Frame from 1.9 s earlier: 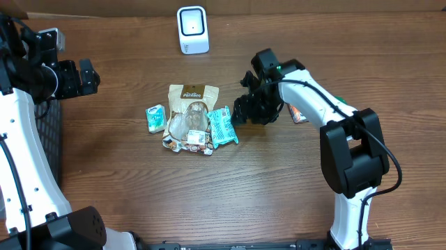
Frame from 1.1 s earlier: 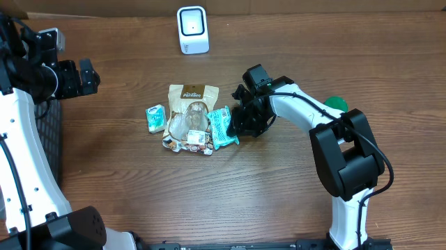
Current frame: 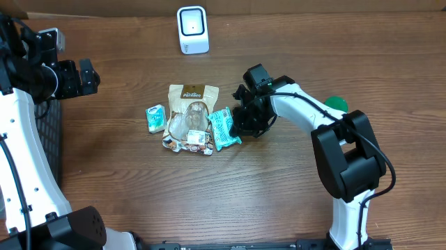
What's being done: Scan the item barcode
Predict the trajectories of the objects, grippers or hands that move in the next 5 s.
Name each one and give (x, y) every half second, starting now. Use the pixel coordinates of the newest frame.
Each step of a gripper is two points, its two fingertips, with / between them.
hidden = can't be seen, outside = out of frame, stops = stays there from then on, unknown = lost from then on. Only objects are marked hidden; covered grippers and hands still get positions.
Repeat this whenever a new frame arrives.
robot's right gripper: (233, 134)/(234, 134) (238, 125)/(240, 125) (242, 124)/(243, 124) (245, 117)/(245, 117) (246, 114)/(246, 114) (247, 113)/(247, 113) (247, 113)/(247, 113) (248, 113)/(248, 113) (248, 113)/(248, 113) (247, 113)/(248, 113) (239, 104)/(259, 102)

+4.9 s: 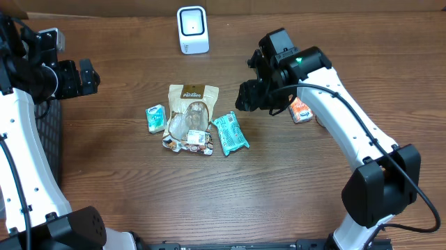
robot's right gripper: (239, 106)/(258, 104) (241, 104)/(261, 102) (243, 97)/(262, 95) (244, 95)/(264, 93) stops

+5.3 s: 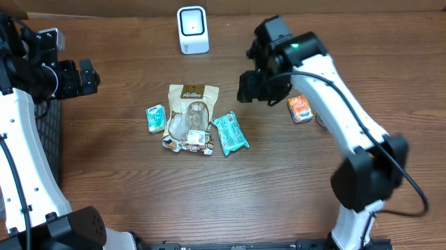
teal wipes packet: (231, 133) (231, 133) (232, 134) (234, 126) (238, 121) (242, 121) (242, 121) (242, 121) (243, 117) stops
robot's right gripper: (240, 102)/(258, 100) (239, 129)/(258, 127) (239, 142)/(250, 141) (243, 141)/(243, 141) (247, 123)/(259, 116) (244, 124)/(255, 125) (224, 137)/(233, 137) (227, 151)/(235, 151) (240, 147)/(247, 147) (250, 122)/(259, 124) (252, 131)/(259, 133)

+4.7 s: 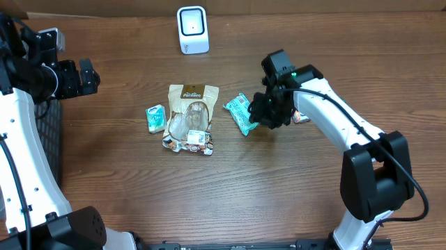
robot's right gripper: (251, 122)/(259, 124) (252, 132)/(259, 133) (262, 112)/(270, 114) (268, 107)/(277, 109) (268, 107)/(278, 109) (268, 108)/(277, 110) (254, 117)/(265, 121) (250, 126)/(260, 131) (251, 122)/(251, 123) stops

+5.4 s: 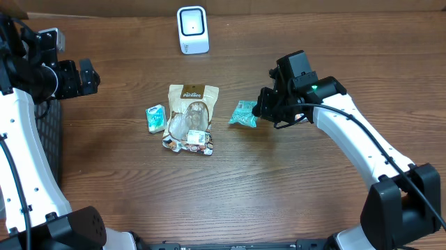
teal wipes packet: (246, 113) (249, 117) (250, 117) (256, 120) (258, 122) (258, 122) (258, 122) (258, 122) (257, 122) (258, 106) (260, 95)
robot's right gripper: (255, 113)/(255, 113) (256, 113)/(256, 113) (256, 112)/(256, 112) (255, 104)/(255, 104) (256, 105)/(256, 105) (255, 106)/(258, 106) (252, 114)/(270, 119) (268, 117)/(282, 120) (269, 121)/(269, 121) (270, 111)/(270, 111) (275, 93)/(275, 93)

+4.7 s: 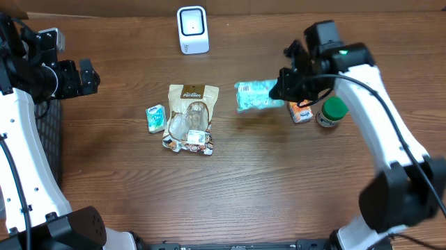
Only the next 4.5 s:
teal wipes packet: (259, 95) (261, 95) (262, 95) (262, 94) (263, 94) hidden hidden hidden (205, 11) (198, 15)
robot's right gripper: (273, 95)/(273, 95) (275, 94)/(275, 94) (276, 95)/(276, 95) (276, 95)/(277, 95) (276, 95)/(277, 96) (273, 87)/(273, 87) (238, 26)/(238, 26) outside (210, 10)/(210, 10) (203, 13)/(203, 12)

